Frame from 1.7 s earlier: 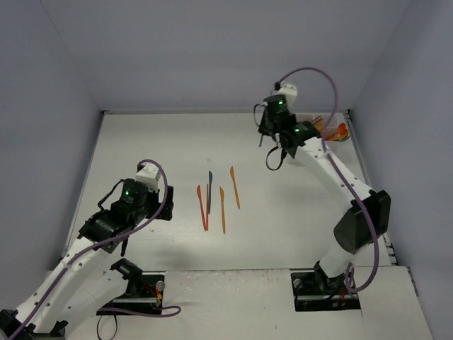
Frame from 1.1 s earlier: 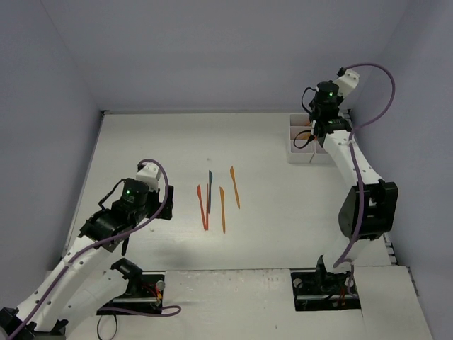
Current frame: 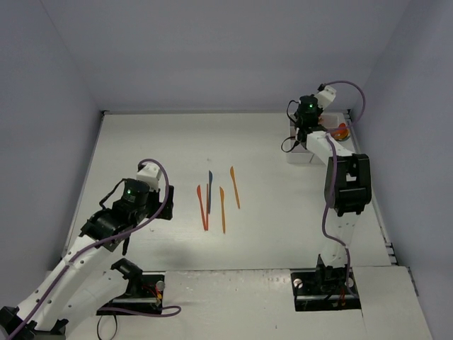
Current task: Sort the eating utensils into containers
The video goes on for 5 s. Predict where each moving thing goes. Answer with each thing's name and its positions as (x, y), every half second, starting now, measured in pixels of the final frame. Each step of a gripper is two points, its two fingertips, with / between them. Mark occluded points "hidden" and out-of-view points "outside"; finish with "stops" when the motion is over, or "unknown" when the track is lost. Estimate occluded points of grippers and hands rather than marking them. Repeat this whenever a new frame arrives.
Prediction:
red-orange chopstick: (207, 207) (207, 207) (207, 207) (207, 207) (207, 207) (208, 207) (207, 206) (205, 203) (215, 187) (248, 162) (264, 163)
robot's left gripper: (148, 199)/(172, 203) (150, 199)/(173, 204) (168, 193)/(188, 194) (205, 191)/(216, 191) (208, 211)/(214, 211) (208, 216)/(211, 216) (207, 217)/(210, 217) (205, 212)/(205, 212) (211, 196)/(212, 196) (244, 173)/(244, 173) (260, 176)/(260, 176)
robot's right gripper: (306, 109)/(306, 109) (297, 120)/(301, 122) (312, 113)/(318, 116) (314, 159)/(322, 162) (316, 171)/(325, 174) (316, 174)/(325, 177) (316, 175)/(325, 178) (315, 176)/(324, 178) (302, 165)/(312, 166) (280, 149)/(290, 149) (262, 145)/(270, 146)

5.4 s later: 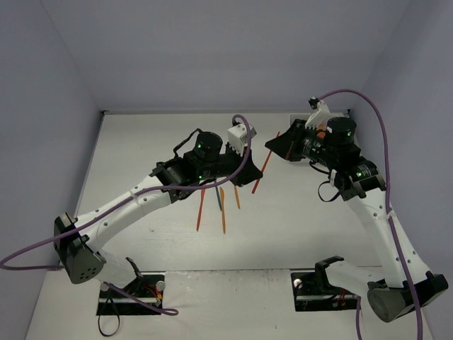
red-orange chopstick: (265, 162) (291, 134) (316, 101) (308, 105) (313, 122) stops
red-orange plastic knife: (201, 207) (201, 207) (201, 207) (201, 207) (201, 207) (201, 207) (201, 207) (201, 207) (200, 206) (219, 189) (232, 185)
robot's left gripper: (262, 175)/(262, 175) (226, 169)/(243, 176) (156, 187)/(180, 188) (146, 202)/(170, 203) (151, 205)/(175, 206) (173, 205)/(186, 205) (190, 215)/(200, 216) (195, 216)/(202, 216) (199, 214)/(200, 215) (214, 197)/(214, 197) (231, 195)/(231, 195)
robot's right gripper: (266, 144)/(266, 144) (288, 124)/(288, 124) (323, 92)/(323, 92) (316, 93)/(316, 93) (310, 106)/(318, 110) (311, 125)/(321, 129) (311, 148)/(321, 152) (311, 153)/(321, 156) (301, 155)/(311, 157) (260, 162)/(272, 161) (242, 164)/(252, 163)

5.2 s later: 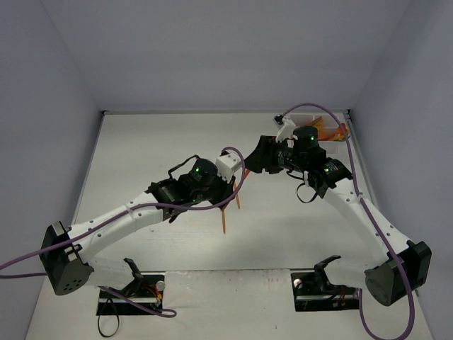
red-orange plastic knife: (239, 183) (239, 183) (253, 169) (316, 124) (352, 102) (340, 116) (333, 123) stops
robot's left gripper: (234, 196)/(234, 196) (234, 192)/(235, 192) (225, 183)/(240, 195) (196, 195)/(215, 202) (185, 203)/(205, 208) (186, 205)/(205, 210) (188, 205)/(207, 209) (195, 198)/(212, 200) (205, 192)/(215, 192) (209, 194)/(216, 193) (212, 192)/(219, 191)
robot's right gripper: (242, 164)/(252, 164) (245, 164)/(247, 164) (257, 155)/(257, 155) (347, 101)/(347, 101) (365, 91)/(365, 91) (344, 108)/(345, 108) (335, 110)/(342, 115) (357, 97)/(370, 104) (320, 149)/(332, 154) (315, 160)/(328, 165) (310, 165)/(323, 169)

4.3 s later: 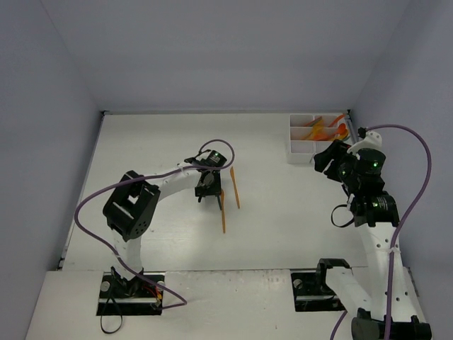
blue plastic knife: (217, 188) (215, 188) (214, 188) (213, 189) (208, 193) (232, 173) (244, 175) (252, 168) (265, 159) (333, 110) (346, 108)
robot's left gripper: (207, 195)/(215, 195) (211, 191)/(219, 189) (213, 194)/(216, 193) (212, 195)/(214, 195) (209, 199)/(209, 199) (227, 181)/(228, 181) (241, 183)/(241, 183) (243, 182)/(243, 182) (228, 178)/(245, 187) (181, 200)/(200, 203) (180, 204)/(199, 206)
robot's right gripper: (316, 156)/(329, 161) (311, 164)/(324, 168) (310, 166)/(323, 170) (305, 168)/(318, 171) (292, 172)/(305, 175) (268, 166)/(281, 167) (248, 158)/(260, 159) (250, 158)/(252, 158) (260, 150)/(260, 150) (352, 89)/(352, 89) (354, 94)/(354, 94)

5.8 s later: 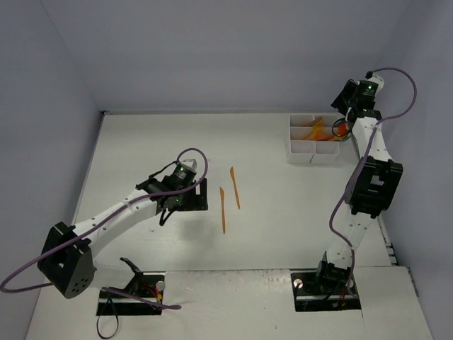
yellow-orange plastic knife: (223, 210) (223, 210) (224, 210) (225, 210) (223, 199) (232, 170) (238, 173) (241, 173) (288, 126) (352, 89) (349, 100)
robot's left gripper: (187, 207)/(206, 207) (209, 212)/(224, 212) (222, 218)/(232, 218) (225, 219)/(225, 219) (220, 209)/(221, 209) (230, 187)/(230, 187) (235, 187)/(235, 187) (235, 186)/(235, 186) (204, 186)/(225, 191) (187, 195)/(208, 198) (192, 196)/(212, 199)
robot's right gripper: (336, 102)/(346, 109) (344, 105)/(361, 113) (297, 153)/(314, 157) (289, 162)/(305, 165) (266, 172)/(280, 173) (244, 160)/(255, 160) (237, 159)/(245, 159) (240, 158)/(240, 158) (287, 112)/(287, 112) (365, 72)/(365, 72) (355, 92)/(355, 92)

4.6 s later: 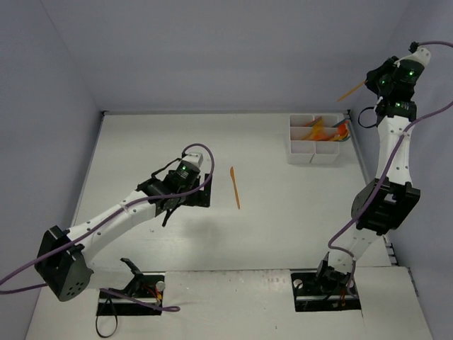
yellow-orange plastic knife: (360, 85) (347, 102) (333, 120) (338, 124) hidden hidden (338, 124) stops
yellow-orange plastic knife: (235, 187) (235, 187) (235, 187) (235, 187) (235, 187) (235, 187) (236, 186) hidden (248, 170) (263, 169) (266, 169)
robot's left gripper: (187, 196)/(208, 199) (193, 195)/(213, 199) (197, 196)/(217, 198) (206, 196)/(226, 196) (221, 199)/(239, 198) (227, 197)/(238, 197) (231, 196)/(237, 196) (233, 195)/(233, 195) (243, 180)/(243, 180) (256, 180)/(256, 180) (260, 180)/(260, 180)
robot's right gripper: (368, 73)/(368, 73) (355, 93)/(355, 93) (339, 109)/(341, 110) (352, 99)/(364, 106) (335, 115)/(349, 125) (323, 130)/(337, 139) (318, 139)/(332, 147) (305, 146)/(319, 151) (279, 157)/(290, 160) (269, 155)/(279, 157) (272, 155)/(277, 156)

